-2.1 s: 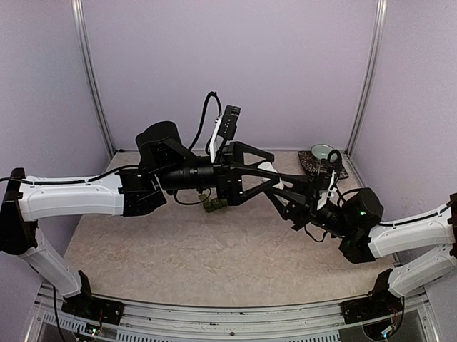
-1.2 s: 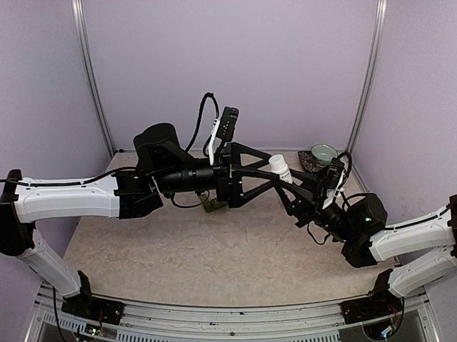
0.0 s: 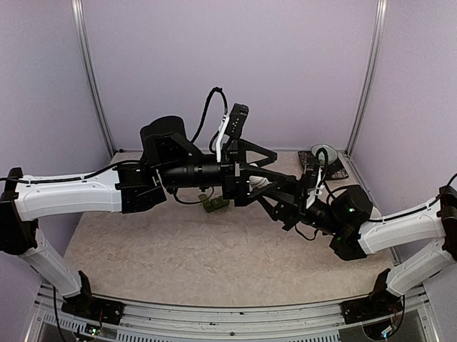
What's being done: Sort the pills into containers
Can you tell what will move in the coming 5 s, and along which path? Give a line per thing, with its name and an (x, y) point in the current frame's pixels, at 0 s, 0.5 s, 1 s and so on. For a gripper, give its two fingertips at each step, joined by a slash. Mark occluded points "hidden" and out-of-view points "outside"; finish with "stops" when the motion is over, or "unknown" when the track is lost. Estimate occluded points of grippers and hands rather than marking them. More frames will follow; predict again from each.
white pill bottle: (261, 183) (263, 178) (263, 176) (269, 175) (272, 175) (272, 176) (272, 177) (272, 177) (270, 178) (266, 179) (262, 182)
white bottle cap: (253, 171) (256, 167) (257, 165) (262, 162) (265, 162) (265, 163) (265, 163) (265, 163) (263, 164) (257, 159) (233, 147)
robot's left gripper: (276, 157)/(285, 179) (274, 156)/(284, 179) (271, 152)/(282, 176) (270, 150)/(282, 175) (269, 151)/(281, 171) (270, 153)/(278, 165) (270, 153)/(276, 163) (270, 154)/(275, 160) (266, 155)/(272, 161) (260, 149)/(267, 154) (234, 136)/(242, 138)
robot's right gripper: (253, 190)/(256, 179) (257, 186)/(261, 176) (259, 184)/(262, 174) (265, 181)/(269, 171) (265, 181)/(269, 172) (265, 183)/(269, 173) (265, 183)/(269, 173) (265, 184)/(269, 173) (263, 185)/(267, 175) (260, 187)/(264, 177) (258, 189)/(262, 179)

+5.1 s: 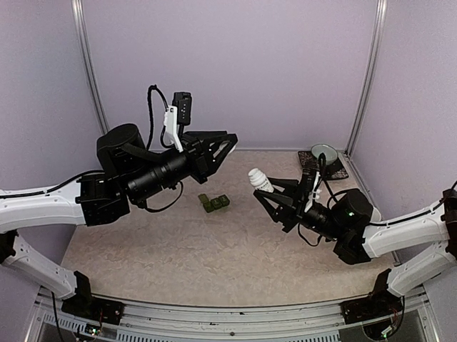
white pill bottle: (261, 182) (244, 198) (228, 192) (219, 196) (214, 199) (214, 200) (214, 200) (216, 206) stops
white bottle cap: (229, 145) (198, 171) (184, 184) (182, 187) (180, 189) stops
robot's left gripper: (228, 135)/(235, 138) (196, 161)/(203, 163) (182, 177)/(189, 179) (181, 182)/(188, 185) (179, 182)/(185, 184) stops
robot's right gripper: (256, 191)/(261, 181) (240, 205)/(245, 197) (226, 199)/(230, 192) (216, 203)/(220, 197) (213, 205)/(218, 200) (214, 206)/(218, 201) (214, 206)/(219, 202) (215, 211)/(220, 207) (214, 210)/(220, 206) (217, 214)/(222, 210) (215, 211)/(221, 207)

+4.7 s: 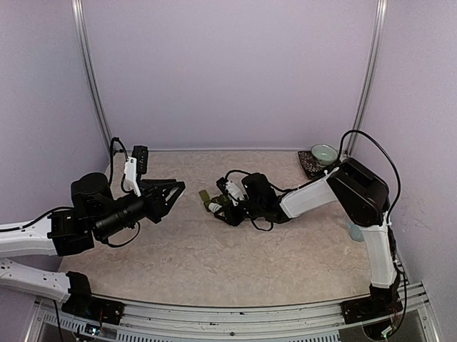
white pill bottle: (217, 209) (215, 203) (216, 205) (217, 202) stops
robot's right gripper: (217, 214)/(222, 210) (215, 208)/(220, 204) (217, 210)/(222, 206) (217, 207)/(222, 203) stops

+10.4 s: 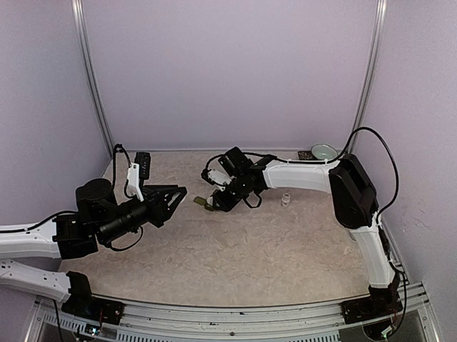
white pill bottle: (215, 201) (217, 204) (216, 203) (218, 207) (222, 205) (240, 190) (259, 179) (258, 185) (255, 187) (256, 184) (254, 182)
white bottle cap: (181, 197) (181, 197) (181, 197) (181, 197) (181, 197) (187, 190) (207, 177) (234, 169) (246, 173) (246, 171) (245, 169)
robot's left gripper: (178, 188)/(184, 190) (178, 188)/(184, 190) (178, 188)/(184, 190) (178, 188)/(184, 189) (178, 188)/(184, 189) (184, 182)/(191, 184) (207, 168)/(213, 169) (235, 159)/(240, 160) (248, 162)/(254, 164) (247, 160)/(253, 162) (246, 159)/(252, 161)
robot's right gripper: (215, 207)/(220, 202) (217, 210)/(223, 205) (217, 211)/(222, 205) (219, 213)/(224, 207) (222, 211)/(227, 205) (235, 197)/(240, 190) (259, 179)/(264, 170) (253, 195)/(256, 183) (248, 196)/(252, 185) (250, 194)/(254, 183) (247, 191)/(251, 180)

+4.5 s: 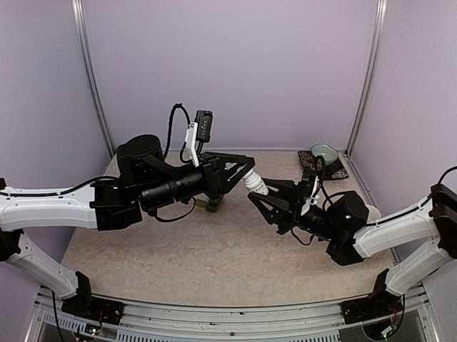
white pill bottle: (256, 184) (253, 182) (250, 177) (248, 174) (247, 170) (251, 174) (259, 188) (265, 192) (269, 186) (273, 180) (276, 175)
white bottle cap: (246, 171) (245, 169) (242, 164) (240, 161) (239, 157) (241, 162) (247, 177) (253, 183) (257, 175) (261, 167) (264, 161)
robot's left gripper: (246, 160)/(253, 162) (246, 159)/(252, 161) (243, 156)/(250, 157) (241, 154)/(247, 154) (239, 150)/(246, 150) (243, 154)/(249, 156) (252, 168)/(256, 172) (255, 174)/(259, 181) (254, 182)/(261, 200) (248, 152)/(267, 172) (255, 148)/(279, 160)
robot's right gripper: (250, 194)/(254, 182) (247, 191)/(251, 180) (244, 187)/(249, 176) (240, 183)/(249, 173) (239, 177)/(250, 167) (242, 184)/(250, 173) (254, 197)/(256, 186) (265, 198)/(260, 192) (275, 180)/(270, 175) stops

